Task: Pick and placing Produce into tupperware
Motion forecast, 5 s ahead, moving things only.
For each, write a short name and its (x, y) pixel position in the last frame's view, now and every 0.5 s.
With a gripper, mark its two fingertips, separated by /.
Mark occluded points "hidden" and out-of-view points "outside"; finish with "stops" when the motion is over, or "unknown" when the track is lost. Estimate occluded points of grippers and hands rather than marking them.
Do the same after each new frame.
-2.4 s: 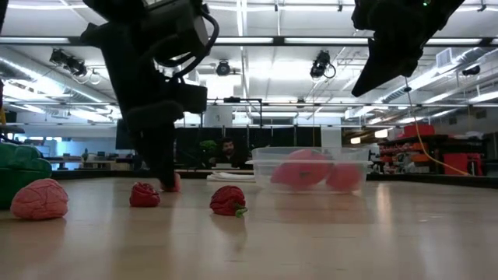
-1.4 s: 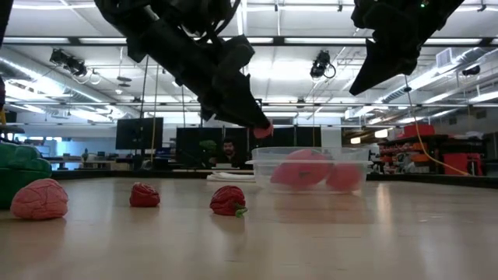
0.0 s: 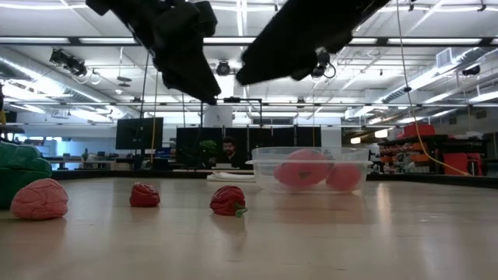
wrinkled red pepper with stem: (228, 201) (228, 200) (229, 200) (230, 199) (230, 199) (246, 173) hidden hidden hidden hidden hidden
robot's left gripper: (216, 103)/(220, 93) (205, 102)/(208, 88) (200, 98)/(203, 82) (198, 98)/(202, 83) (195, 100)/(199, 87) (193, 102)/(196, 90) (191, 104)/(195, 91) (164, 129)/(164, 116) (137, 160)/(131, 149) (156, 191)/(138, 189) (152, 195)/(142, 193)
robot's right gripper: (248, 61)/(241, 79) (226, 179)/(232, 180) (238, 193)/(241, 189) (277, 75)/(277, 75) (246, 204)/(246, 195) (222, 212)/(226, 208) (284, 79)/(284, 79) (311, 142)/(314, 136) (310, 135)/(314, 130) (320, 132)/(321, 128) (319, 133)/(320, 128)

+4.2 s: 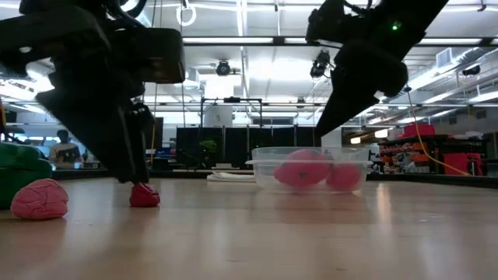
small wrinkled red pepper: (145, 195) (145, 195) (163, 178) (254, 93) (273, 131) (268, 176) stops
wrinkled pink toy produce: (40, 199) (40, 199) (40, 199) (40, 199) (40, 199) (40, 199) (40, 199) (40, 199) (45, 198) (136, 154) (250, 122)
robot's left gripper: (141, 185)/(126, 180) (161, 189)/(146, 186) (149, 199)/(145, 198) (255, 95)/(256, 95) (275, 131)/(278, 129) (273, 133)/(281, 125) (185, 134)/(179, 111) (79, 139)/(21, 111) (73, 199)/outside (77, 208)/(50, 208) (282, 85)/(283, 86)
robot's right gripper: (317, 133)/(319, 129) (319, 132)/(320, 128) (319, 132)/(320, 128) (326, 135)/(326, 129) (334, 71)/(337, 76) (339, 62)/(340, 66) stops

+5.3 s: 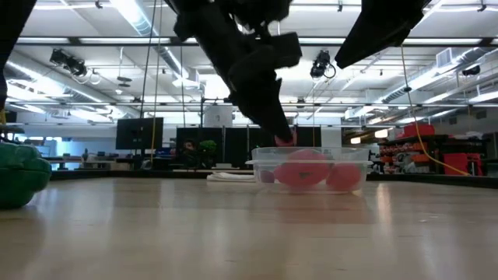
wrinkled pink toy produce: (286, 138) (275, 167) (272, 173) (272, 173) (272, 173) (272, 173) (272, 173) (272, 173) (273, 175) stops
green toy vegetable: (16, 176) (16, 176) (16, 176) (18, 175) (23, 175) (35, 174) (62, 171) (190, 131) (281, 129) (277, 169) (277, 169)
robot's left gripper: (291, 139)/(292, 138) (246, 137)/(247, 132) (87, 91)/(34, 53) outside (54, 146)/outside (50, 170)/outside (65, 181)/(14, 202) (205, 118)/(200, 135) (289, 111)/(299, 114) (272, 99)/(283, 98) outside
robot's right gripper: (338, 61)/(339, 66) (338, 62)/(340, 66) (340, 61)/(341, 66) (343, 57)/(344, 63) (343, 57)/(344, 63) (343, 57)/(344, 63) (343, 57)/(344, 63) (343, 57)/(344, 63) (343, 58)/(343, 63) (341, 58)/(341, 60) (418, 23)/(410, 35)

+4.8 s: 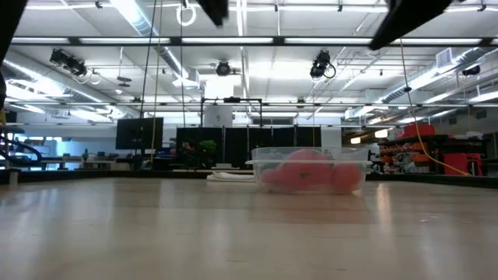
robot's left gripper: (215, 29)/(220, 22) outside outside outside outside (164, 31)/(146, 8) (154, 52)/(137, 31) (151, 69)/(134, 51) (146, 90)/(128, 77) (144, 97)/(126, 84) (144, 86)/(126, 73)
robot's right gripper: (369, 49)/(366, 49) outside outside outside outside outside/(435, 17) outside/(435, 19) outside/(435, 23) (460, 4)/(431, 24) stops

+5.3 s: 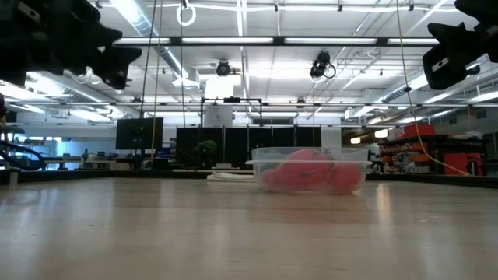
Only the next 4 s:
robot's left gripper: (141, 53)/(121, 36) (124, 7)/outside outside outside outside stops

